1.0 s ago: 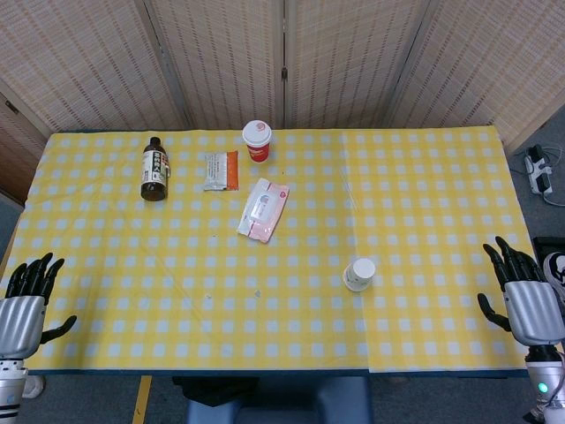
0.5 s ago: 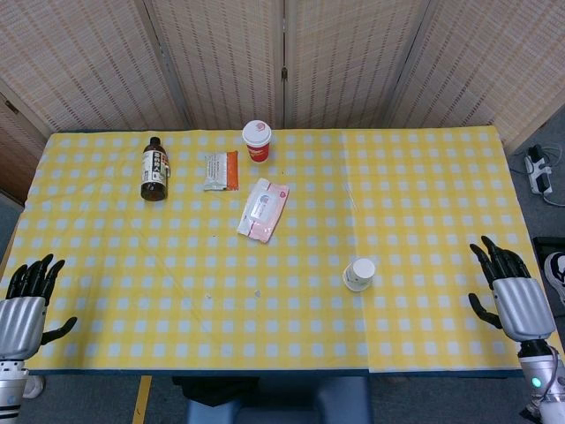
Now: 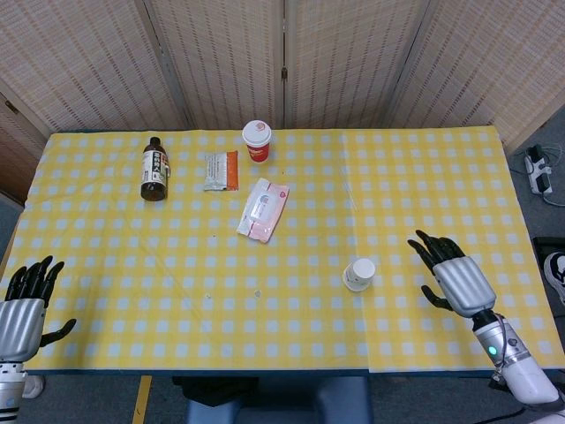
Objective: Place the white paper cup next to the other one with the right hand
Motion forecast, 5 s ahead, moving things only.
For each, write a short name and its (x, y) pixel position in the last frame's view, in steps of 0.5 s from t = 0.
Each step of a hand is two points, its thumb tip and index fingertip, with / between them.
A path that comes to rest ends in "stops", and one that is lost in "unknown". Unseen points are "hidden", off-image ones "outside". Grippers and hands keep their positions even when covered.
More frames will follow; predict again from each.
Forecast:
white paper cup: (359, 274) (359, 274) (359, 274) (359, 274) (360, 272) (361, 265) (350, 266) (328, 272) stops
right robot hand: (423, 286)/(408, 240) (388, 285)/(369, 248) (369, 283)/(350, 252) (367, 281)/(350, 255) (366, 279)/(352, 257) (370, 273)/(355, 251) (361, 274)/(345, 251) (337, 277)/(320, 258) (333, 279)/(316, 261) (333, 280)/(317, 261) (336, 275)/(316, 250)

